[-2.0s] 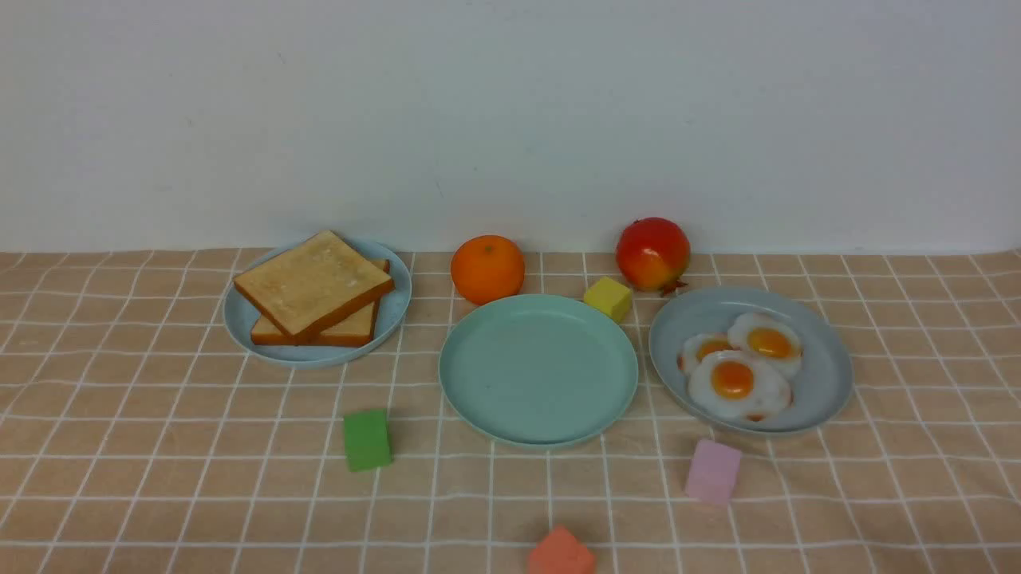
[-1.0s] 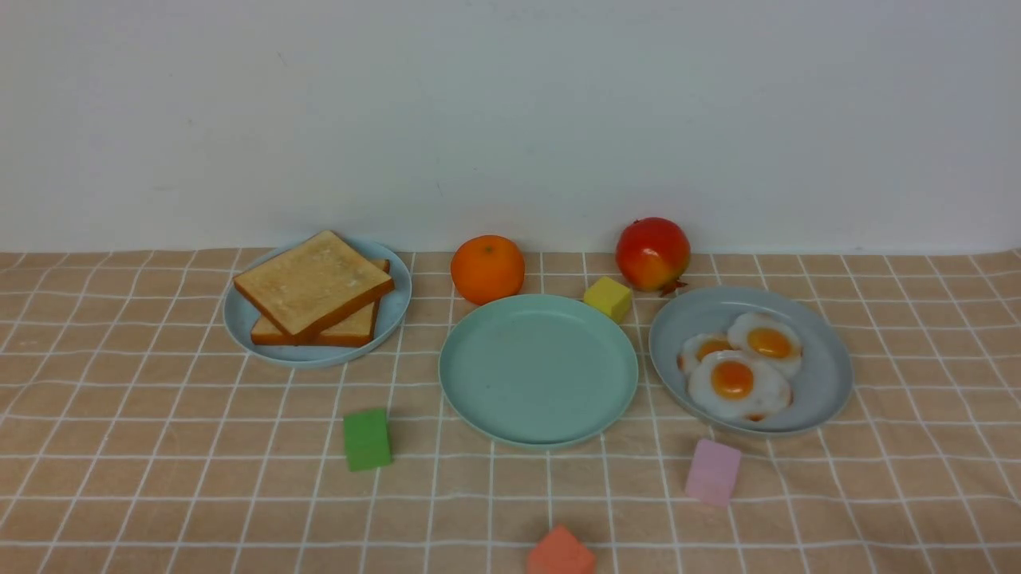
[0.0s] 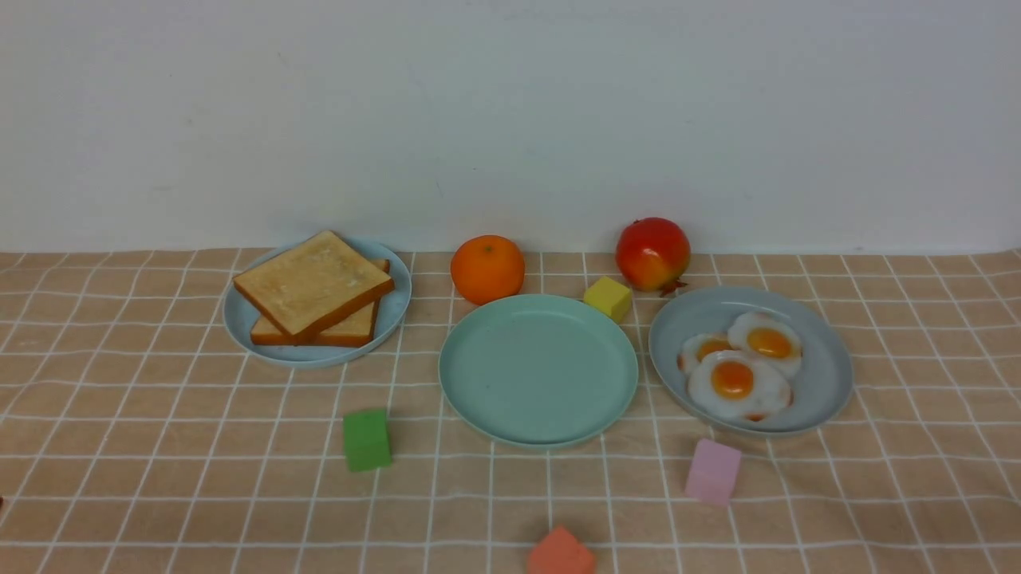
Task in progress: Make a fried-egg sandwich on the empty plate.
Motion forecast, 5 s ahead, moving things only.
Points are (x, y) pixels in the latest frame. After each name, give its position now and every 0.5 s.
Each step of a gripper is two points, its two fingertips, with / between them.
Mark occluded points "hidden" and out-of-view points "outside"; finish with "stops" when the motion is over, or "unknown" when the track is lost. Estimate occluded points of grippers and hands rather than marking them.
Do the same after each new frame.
toast slice: (313, 284) (313, 284) (313, 284) (313, 284) (313, 284) (313, 284) (313, 284) (308, 284) (313, 282) (477, 268) (547, 346)
robot's left gripper: outside outside outside (119, 294)/(154, 284) (188, 299)/(221, 290) (209, 284)/(240, 261) (228, 293)/(269, 258) (245, 305)/(270, 281) (252, 272)/(256, 269) (429, 241)/(433, 239) (492, 318)/(504, 312)
robot's right gripper: outside outside outside outside (965, 492)/(1004, 502) (923, 480)/(958, 488) (917, 488)/(951, 496) (914, 500)/(949, 508) (912, 506)/(946, 514) (916, 467)/(951, 476) (917, 465)/(951, 474)

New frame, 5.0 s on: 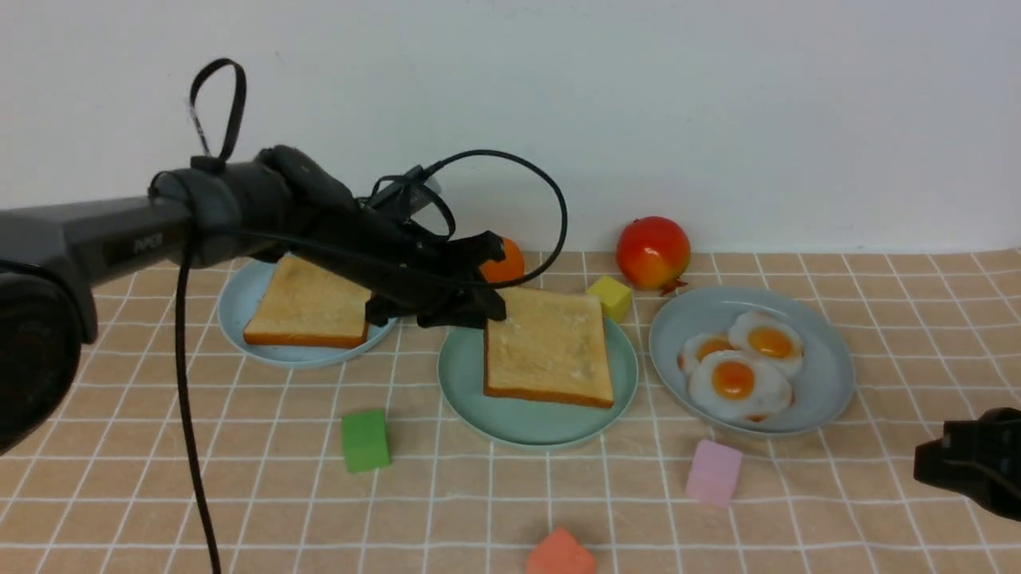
toast slice: (547, 346) (542, 368) stops
fried egg: (739, 384) (739, 384) (739, 384) (736, 384) (731, 383) (645, 357) (559, 331) (531, 345) (542, 362) stops
robot's left gripper: (492, 318)/(504, 312) (430, 276)/(478, 256) (507, 218)/(546, 234) (463, 319)/(491, 341) (462, 325)/(486, 344) (339, 427)/(370, 445) (277, 459)/(304, 483) (288, 459)/(314, 485) (324, 410)/(356, 427) (343, 316)/(374, 315) (231, 245)/(256, 224)
robot's right gripper: (917, 465)/(951, 474) (913, 367)/(961, 379) (809, 333)/(854, 347) (764, 379)/(801, 400) (742, 380)/(770, 398) (752, 368)/(760, 372) (585, 278)/(589, 280) (547, 331)/(557, 337) (620, 248)/(658, 264) (750, 306)/(782, 288) (718, 294)/(718, 294)

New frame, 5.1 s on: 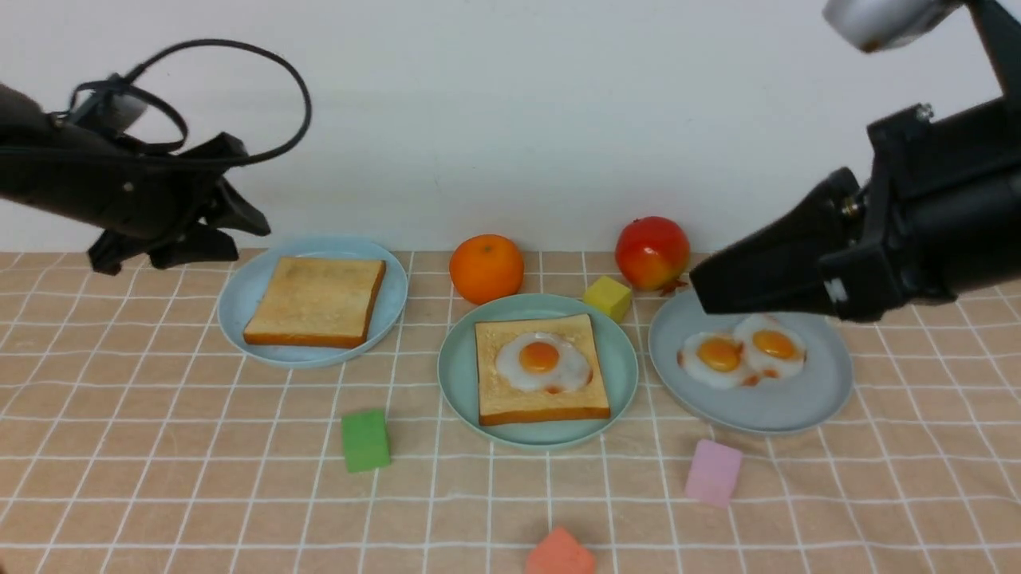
toast slice: (316, 301) (316, 301) (323, 299) (341, 266) (438, 269) (552, 348) (552, 353) stops
robot's left gripper: (239, 247)/(267, 225) (236, 264)/(281, 251) (271, 319)/(310, 305) (277, 293)/(279, 293) (414, 307)/(416, 306) (510, 357)/(512, 356) (504, 376)/(507, 375) (489, 377)/(525, 360) (397, 276)/(439, 263) (374, 323)/(374, 323) outside
robot's right gripper: (706, 286)/(706, 286) (711, 361)/(711, 360) (716, 383)/(716, 383) (717, 390)/(717, 389) (723, 400)/(724, 398) (740, 437)/(741, 435) (742, 445)/(744, 441) (738, 419)/(742, 413) (896, 355)/(905, 347) outside outside

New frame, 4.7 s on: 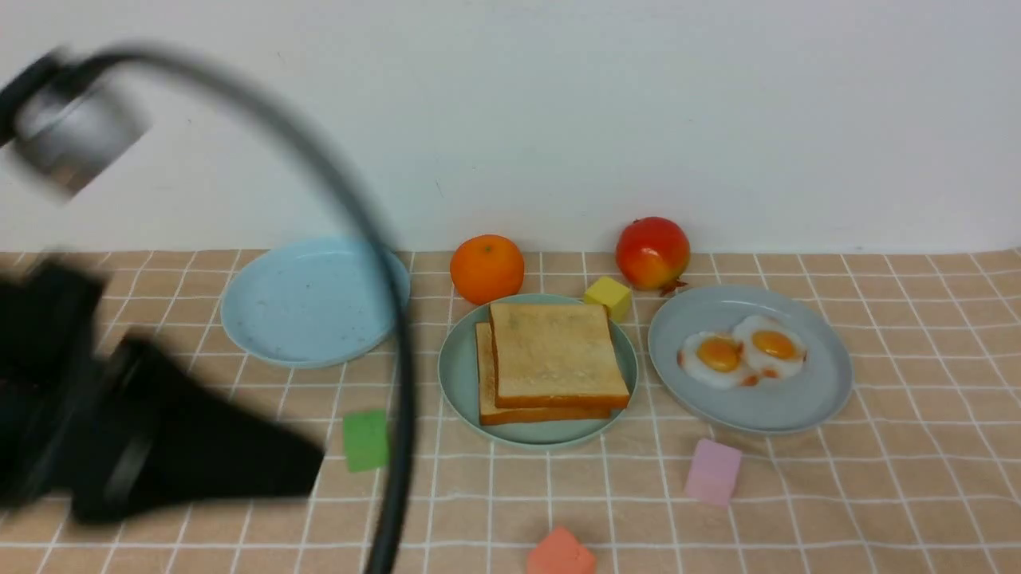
robot's left gripper: (310, 450)/(310, 450) outside outside outside outside outside stops

